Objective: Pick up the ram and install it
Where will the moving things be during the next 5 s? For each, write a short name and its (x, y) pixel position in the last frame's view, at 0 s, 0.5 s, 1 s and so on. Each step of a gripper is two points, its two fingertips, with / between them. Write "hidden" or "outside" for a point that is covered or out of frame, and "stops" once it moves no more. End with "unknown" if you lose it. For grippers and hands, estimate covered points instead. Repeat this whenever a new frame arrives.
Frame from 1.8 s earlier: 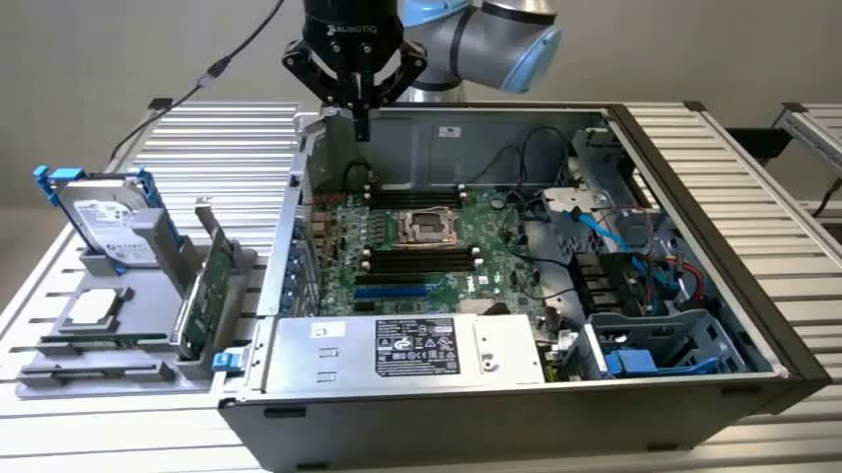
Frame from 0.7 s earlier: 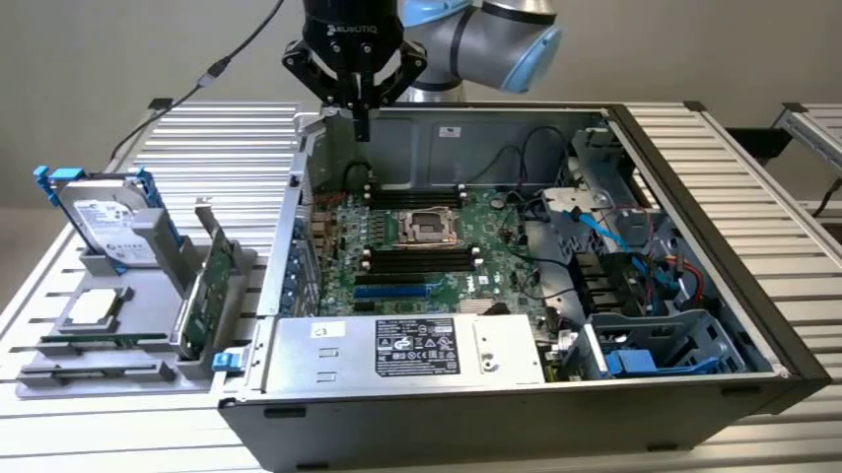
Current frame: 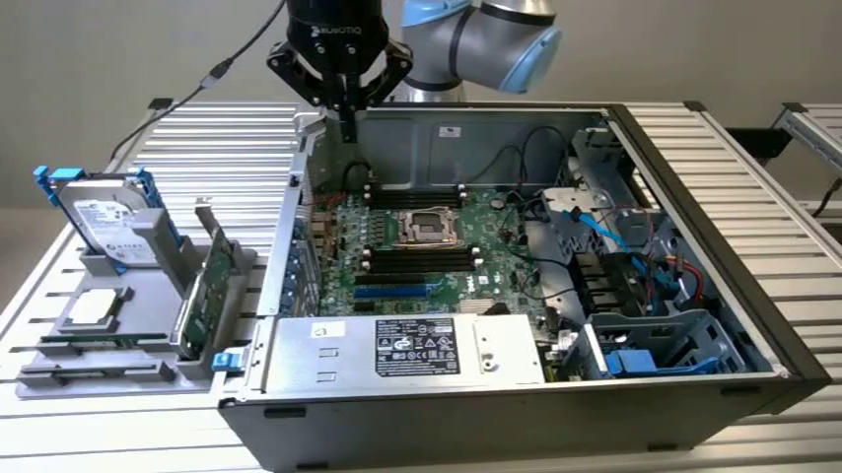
gripper: (348, 137)/(348, 137) (326, 141)/(325, 141) (303, 146)/(303, 146) (281, 152)/(280, 152) (257, 159)/(257, 159) (233, 165)/(232, 165) (208, 172)/(207, 172) (182, 179)/(181, 179) (155, 186)/(155, 186) (131, 195)/(130, 195) (111, 204)/(110, 204)

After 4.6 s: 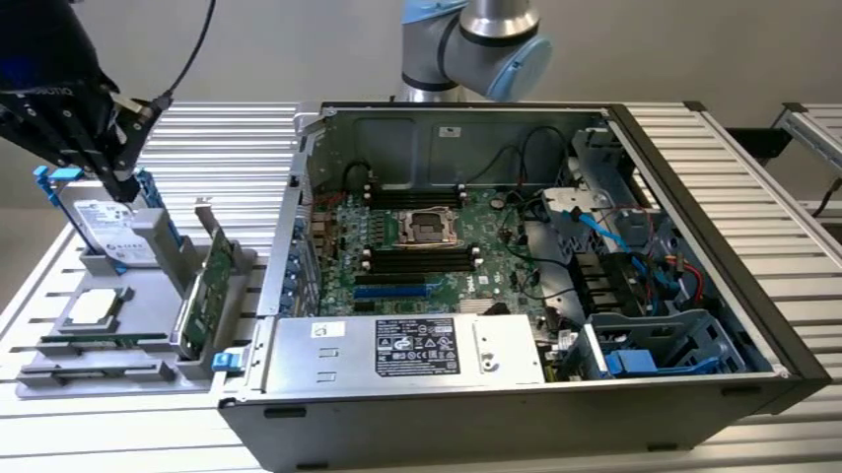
gripper: (126, 197)/(126, 197) (107, 206)/(106, 206) (91, 217)/(90, 217) (75, 227)/(75, 227) (68, 237)/(67, 237) (65, 242)/(64, 242) stops

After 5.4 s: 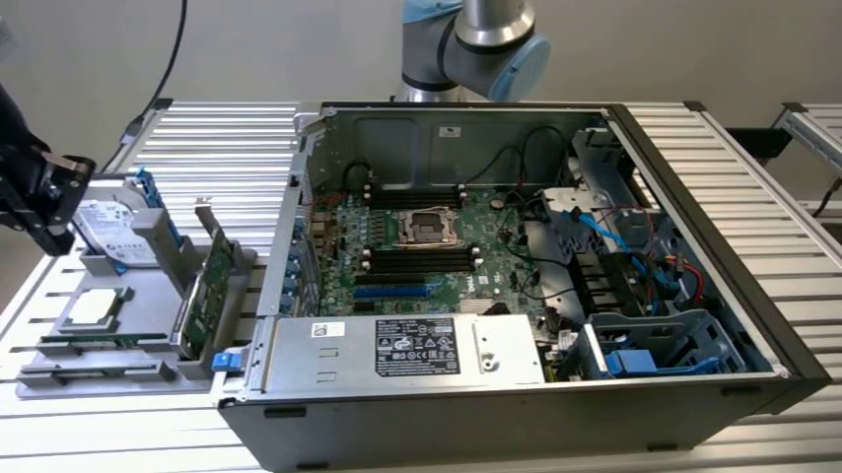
gripper: (62, 249)/(62, 249) (63, 252)/(63, 252) (65, 256)/(64, 256) (64, 257)/(63, 257) (64, 259)/(63, 260) (66, 263)/(65, 264) (68, 267)/(67, 268) (70, 271)/(69, 271) (72, 274)/(71, 275) stops

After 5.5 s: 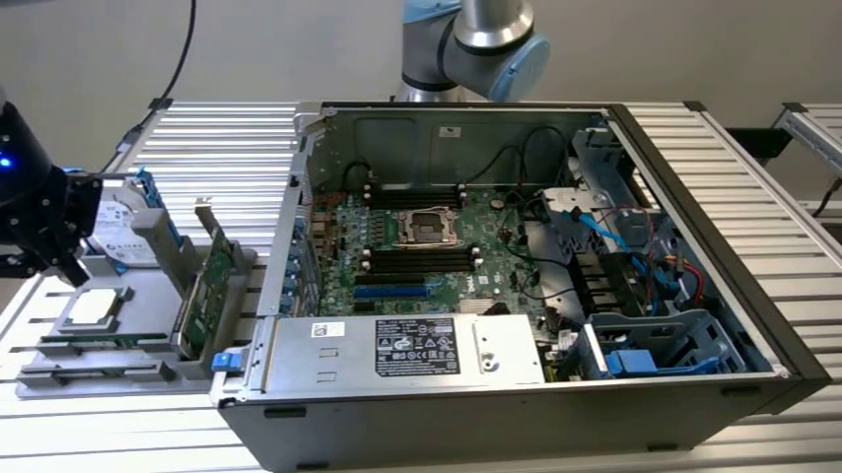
gripper: (75, 282)/(75, 282) (75, 283)/(75, 284) (75, 284)/(74, 284) (75, 285)/(74, 285) (75, 285)/(74, 286) (74, 286)/(74, 287) (72, 286)/(72, 288) (75, 281)/(65, 298) (69, 302)/(58, 320) (66, 321)/(55, 340) (71, 327)/(60, 346)

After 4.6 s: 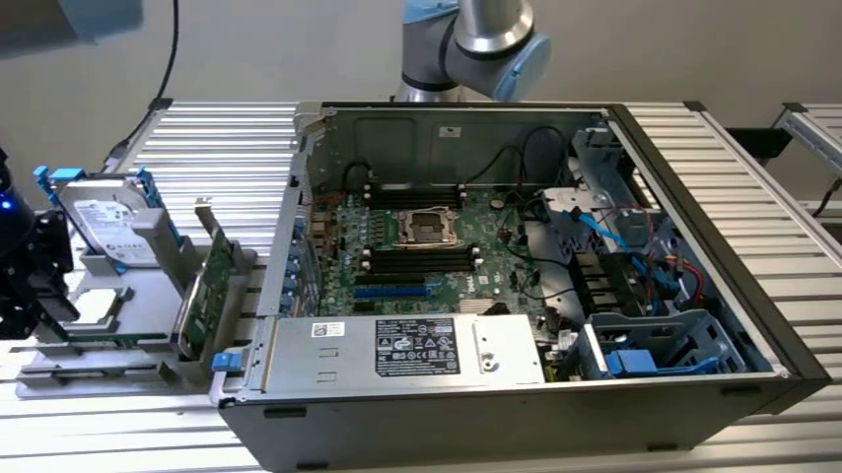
gripper: (67, 323)/(56, 342) (72, 328)/(61, 347) (77, 333)/(67, 352) (82, 338)/(72, 356) (87, 342)/(78, 361) (91, 347)/(83, 365) (96, 352)/(87, 370) (100, 356)/(91, 375) (104, 361)/(96, 379) (107, 365)/(100, 382) (108, 368)/(100, 385)

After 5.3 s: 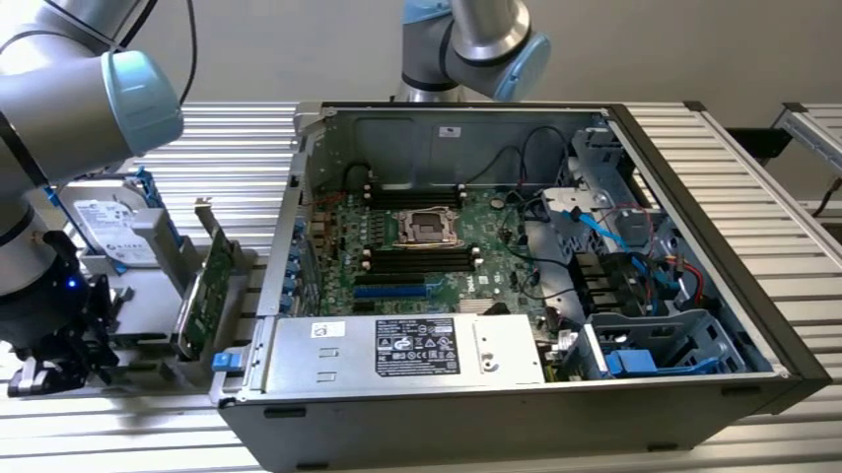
green RAM stick: (95, 372) (95, 372) (95, 372) (95, 372) (95, 372) (95, 372) (95, 372) (95, 372) (92, 368) (85, 362) (76, 353)
gripper: (108, 368)/(100, 385) (108, 367)/(100, 385) (108, 367)/(100, 385) (108, 368)/(101, 384) (106, 372)/(102, 381) (105, 374)/(104, 378) (105, 374)/(104, 378) (105, 374)/(104, 378) (102, 372)/(101, 375) (96, 366)/(95, 370) (85, 357)/(84, 360)

